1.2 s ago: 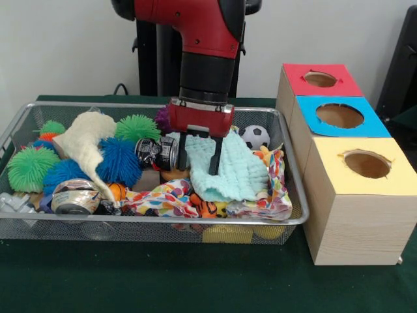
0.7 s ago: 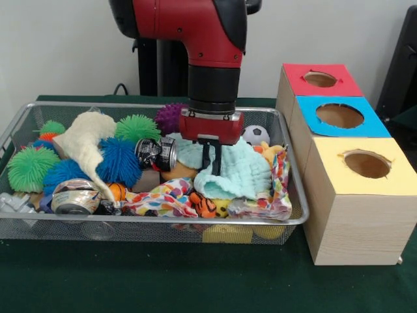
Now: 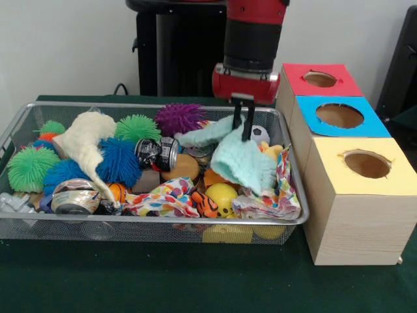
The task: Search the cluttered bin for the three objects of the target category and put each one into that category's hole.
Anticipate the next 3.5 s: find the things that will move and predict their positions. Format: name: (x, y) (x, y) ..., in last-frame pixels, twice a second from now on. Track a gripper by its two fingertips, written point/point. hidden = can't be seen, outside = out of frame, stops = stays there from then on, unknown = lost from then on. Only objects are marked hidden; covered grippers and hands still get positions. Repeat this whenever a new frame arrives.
mint green cloth: (236, 153) (220, 127) (187, 123) (137, 114) (81, 96) (81, 98) (68, 130) (68, 130)
gripper: (236, 149)/(236, 149) (215, 97)/(215, 97) (181, 91)/(181, 91) (117, 78)/(117, 78) (63, 60)/(63, 60) (64, 65)/(63, 65) (101, 67)/(76, 60) (187, 44)/(160, 39)

